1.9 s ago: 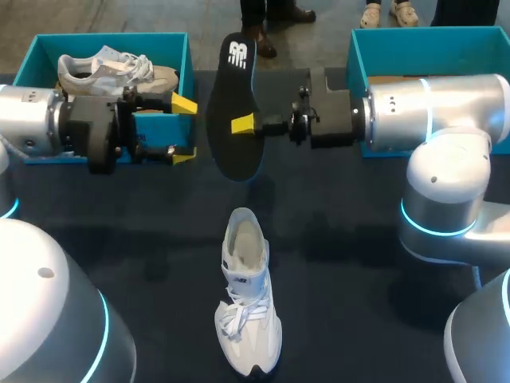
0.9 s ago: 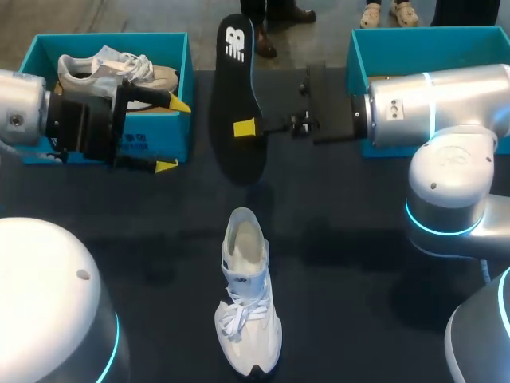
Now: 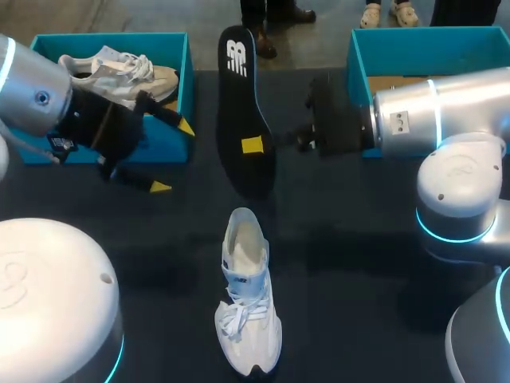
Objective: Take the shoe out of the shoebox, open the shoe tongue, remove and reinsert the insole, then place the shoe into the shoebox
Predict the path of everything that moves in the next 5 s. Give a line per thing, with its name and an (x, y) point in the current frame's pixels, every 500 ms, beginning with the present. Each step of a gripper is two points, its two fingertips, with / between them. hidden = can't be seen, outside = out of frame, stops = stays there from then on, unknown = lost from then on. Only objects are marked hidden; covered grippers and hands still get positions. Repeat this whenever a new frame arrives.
black insole: (244, 116) (256, 139) (259, 144) (252, 157) (237, 166) (236, 168) (237, 175) (242, 178) (246, 180) stops
robot's left gripper: (189, 136)/(169, 183) (193, 164)/(178, 208) (200, 166)/(184, 206) (193, 187)/(179, 223) (196, 198)/(181, 232) (198, 200)/(183, 234) (203, 213)/(184, 247) (205, 216)/(188, 250) (211, 221)/(196, 254) stops
robot's right gripper: (243, 147)/(243, 147) (255, 172)/(255, 171) (258, 178)/(258, 177) (250, 190)/(250, 189) (234, 199)/(234, 198) (233, 200)/(233, 199) (234, 207)/(234, 206) (239, 211)/(239, 210) stops

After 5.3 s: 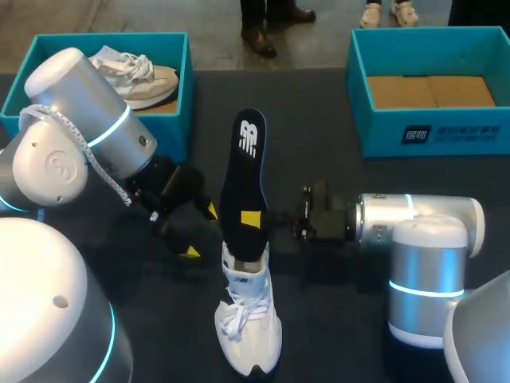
black insole: (245, 188) (247, 192) (247, 197) (246, 202) (246, 208) (245, 213) stops
robot's right gripper: (241, 217)/(242, 217) (241, 221)/(241, 221) (243, 220)/(243, 219) (242, 227)/(243, 227) (242, 238)/(242, 238) (242, 246)/(242, 245) (241, 252)/(241, 252) (238, 250)/(238, 249) (237, 248)/(238, 247) (236, 244)/(237, 239) (233, 234)/(234, 228)

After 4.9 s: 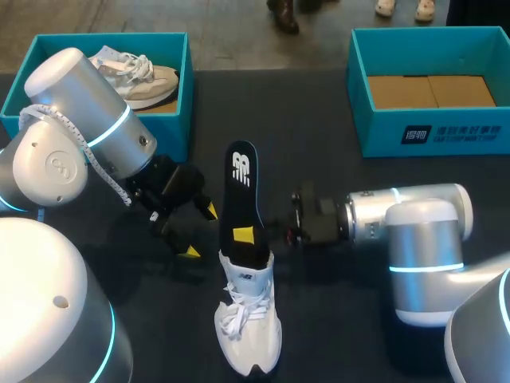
black insole: (243, 216) (243, 216) (245, 227) (246, 240) (246, 239) (246, 239) (247, 245) (248, 253) (247, 259) (245, 260) (246, 265)
robot's right gripper: (233, 235)/(235, 229) (233, 229)/(233, 228) (235, 241)/(235, 241) (237, 253)/(238, 253) (233, 248)/(235, 244) (231, 234)/(233, 230) (233, 229)/(233, 228) (236, 241)/(237, 241) (235, 252)/(235, 251) (231, 244)/(234, 240) (232, 231)/(233, 230)

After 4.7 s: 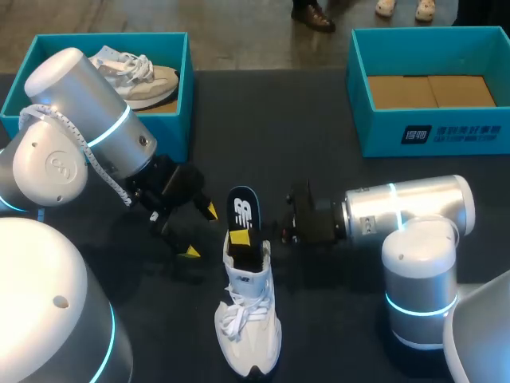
black insole: (245, 260) (246, 269) (246, 276) (246, 277) (246, 281) (247, 288) (247, 288) (247, 292) (250, 295) (254, 291) (256, 289)
robot's right gripper: (231, 238)/(234, 234) (233, 233)/(233, 233) (233, 252)/(233, 251) (230, 241)/(233, 236) (233, 235)/(233, 235) (233, 251)/(233, 250) (232, 239)/(234, 235) (234, 247)/(235, 247) (231, 245)/(233, 242) (229, 239)/(235, 230) (240, 235)/(250, 226)

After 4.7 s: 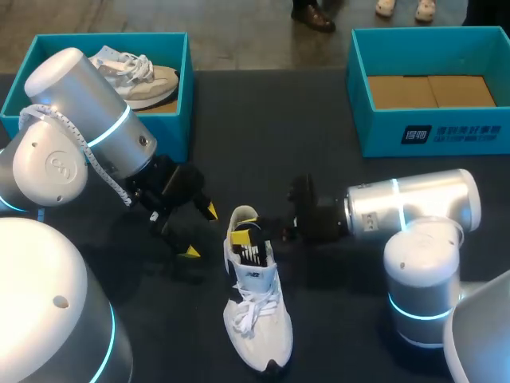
robot's left gripper: (212, 221)/(197, 255) (212, 221)/(197, 255) (212, 221)/(197, 255) (212, 221)/(197, 255) (203, 219)/(192, 253) (172, 220)/(157, 254) (156, 202)/(134, 233) (154, 204)/(128, 234) (144, 199)/(108, 223) (141, 191)/(106, 214) (140, 188)/(105, 210)
robot's right gripper: (232, 239)/(238, 230) (248, 230)/(260, 218) (264, 222)/(272, 215) (262, 219)/(262, 219) (259, 223)/(259, 223) (247, 226)/(247, 226) (236, 230)/(236, 230) (233, 230)/(233, 230) (239, 229)/(239, 229) (249, 225)/(249, 225) (243, 233)/(243, 233)

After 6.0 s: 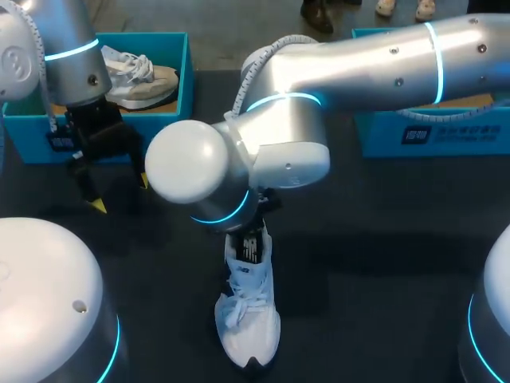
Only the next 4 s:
robot's right gripper: (255, 228)/(255, 228) (257, 238)/(257, 238) (251, 238)/(251, 238) (252, 238)/(252, 238) (256, 241)/(256, 241) (258, 245)/(258, 245) (249, 250)/(249, 250) (253, 246)/(253, 246) (252, 252)/(252, 252)

